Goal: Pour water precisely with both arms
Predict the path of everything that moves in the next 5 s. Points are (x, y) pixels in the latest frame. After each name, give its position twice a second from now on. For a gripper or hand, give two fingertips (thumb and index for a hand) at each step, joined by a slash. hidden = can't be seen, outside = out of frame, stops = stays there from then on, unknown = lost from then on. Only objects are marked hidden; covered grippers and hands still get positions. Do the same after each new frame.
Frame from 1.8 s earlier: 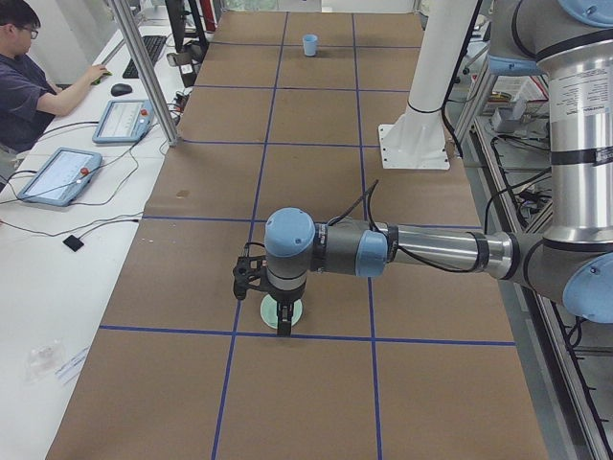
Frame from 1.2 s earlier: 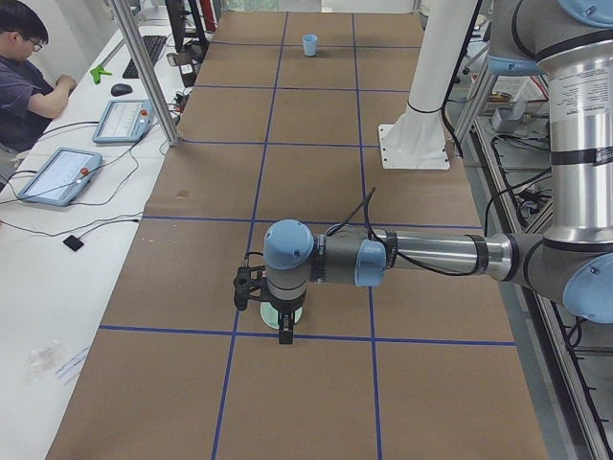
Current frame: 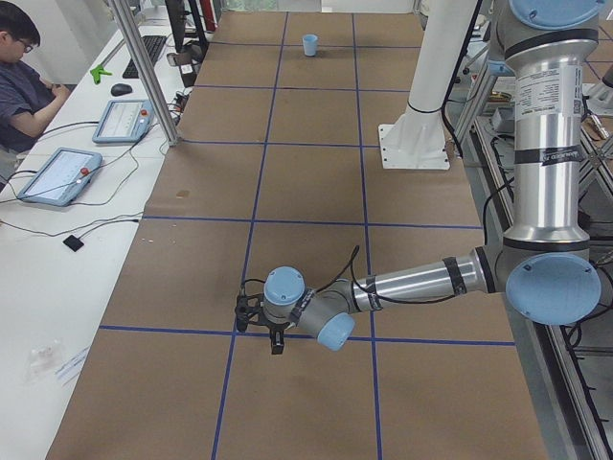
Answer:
pale green bowl: (281, 310) (281, 310) (281, 310) hidden hidden (239, 169) (270, 142) (281, 140) (286, 139) stops
robot's left gripper: (275, 346)/(274, 315) (276, 341)/(276, 312) (278, 330)/(278, 321) (276, 303)/(276, 302) (244, 238)/(244, 237) (248, 174)/(248, 173) (278, 152)/(278, 151) (290, 147)/(289, 146) (293, 149)/(292, 148) (294, 147)/(289, 134) (274, 133)/(268, 116)

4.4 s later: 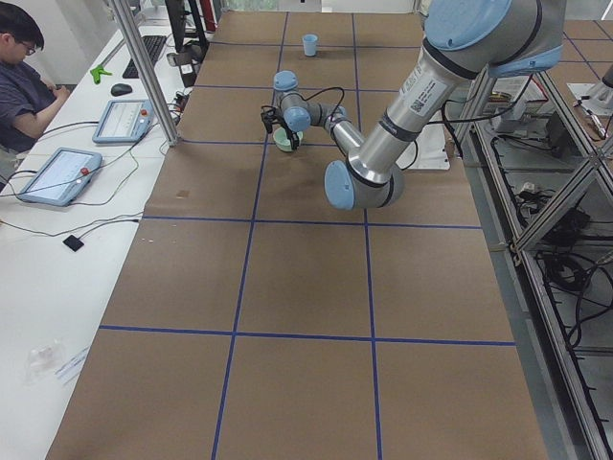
robot's left gripper: (295, 149)/(290, 138) (278, 135)/(272, 118) (267, 135)/(261, 118) (266, 140)/(260, 121) (266, 146)/(260, 128) (266, 148)/(260, 130) (267, 149)/(260, 131) (267, 152)/(260, 134) (267, 152)/(261, 135) stops
robot's right gripper: (305, 3)/outside (306, 2)/outside (319, 5)/outside (325, 3)/outside (324, 1)/outside (317, 15)/(325, 4) (317, 26)/(324, 14) (315, 41)/(323, 30) (314, 47)/(322, 36) stops

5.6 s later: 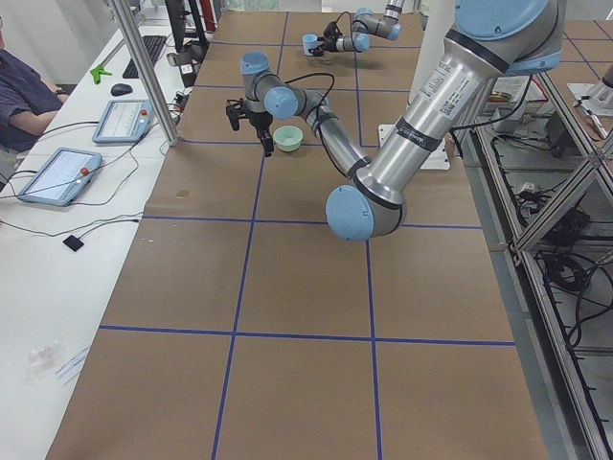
light blue cup: (309, 45) (309, 45) (309, 45) (309, 45) (309, 45) (309, 45) (308, 44) (303, 40) (292, 34) (284, 36) (283, 45)
robot's right gripper: (311, 51)/(318, 40) (310, 51)/(318, 40) (309, 53)/(317, 42) (308, 52)/(316, 40) (307, 50)/(315, 39) (305, 50)/(313, 39) (304, 50)/(312, 39) (299, 45)/(305, 37) (289, 41)/(294, 33) (280, 44)/(284, 36) (281, 53)/(279, 46)

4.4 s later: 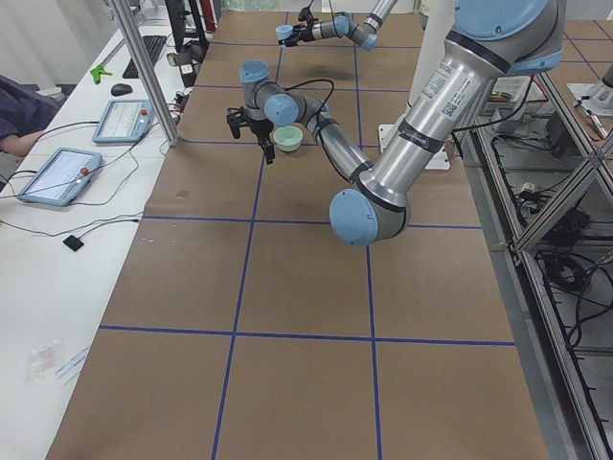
light blue cup: (284, 34) (283, 43) (281, 57) (279, 74) (285, 86) (289, 95) (293, 100) (295, 104) (298, 108) (302, 112) (304, 116)
robot's left gripper: (270, 164)/(263, 147) (269, 164)/(262, 147) (263, 165)/(257, 147) (257, 169)/(253, 151) (253, 171)/(249, 152) (254, 175)/(250, 156) (255, 182)/(251, 163) (253, 185)/(250, 166) (253, 187)/(249, 168) (252, 191)/(249, 172) (253, 194)/(250, 176)
robot's right gripper: (282, 43)/(286, 34) (280, 50)/(280, 43) (280, 67)/(275, 60) (283, 88)/(275, 83) (290, 101)/(281, 94) (297, 111)/(287, 104) (298, 115)/(288, 107) (302, 117)/(291, 108) (308, 123)/(297, 113) (314, 125)/(303, 116) (313, 128)/(302, 119)

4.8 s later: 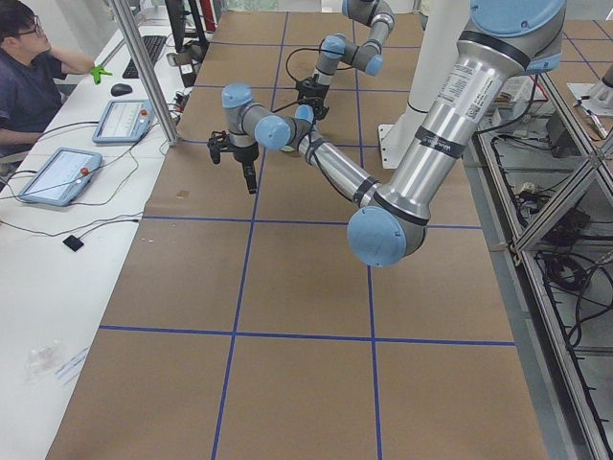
light blue cup: (305, 115) (302, 117) (300, 120) (298, 118) (296, 116) (292, 110) (286, 89) (279, 59) (280, 48) (280, 37) (282, 31)
hand in image (person's right) on the left: outside outside (109, 74)/(121, 76) (114, 77)/(127, 79) (120, 80)/(132, 83) stops
hand in image (person's left) on the right: outside outside (30, 23)/(26, 15) (53, 36)/(52, 29) (77, 49)/(78, 43) (97, 50)/(102, 47) (118, 45)/(127, 44) (140, 42)/(153, 40) (143, 43)/(155, 41) stops
robot's right gripper: (314, 126)/(303, 118) (312, 130)/(301, 122) (311, 130)/(300, 121) (310, 126)/(298, 117) (308, 124)/(297, 116) (304, 124)/(293, 116) (293, 101)/(285, 91) (279, 66)/(278, 54) (274, 40)/(279, 29) (275, 36)/(282, 28) (277, 37)/(285, 30)

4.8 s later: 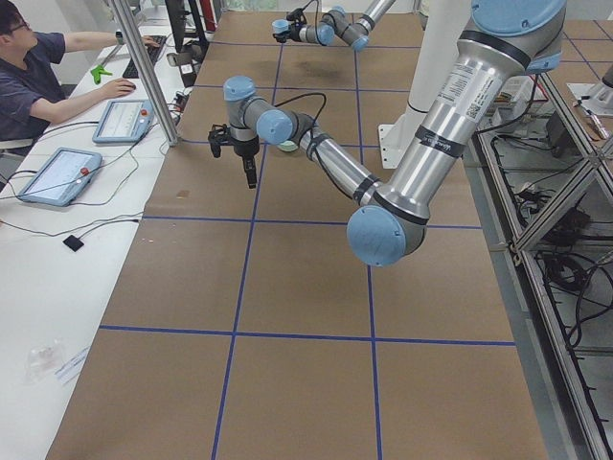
light blue cup: (281, 30) (283, 34) (286, 39) (288, 43) (292, 44) (295, 45) (297, 45) stops
hand in image (person's left) on the right: (147, 45)/(158, 44) (147, 45)/(159, 44) (148, 45)/(159, 44) (148, 45)/(160, 44) (148, 45)/(160, 44) (148, 45)/(160, 45) (140, 41)/(151, 36) (110, 41)/(118, 35) outside outside outside
robot's right gripper: (276, 36)/(284, 29) (279, 41)/(287, 34) (282, 47)/(291, 40) (284, 48)/(293, 42) (286, 50)/(295, 43) (290, 49)/(298, 43) (293, 50)/(301, 43) stops

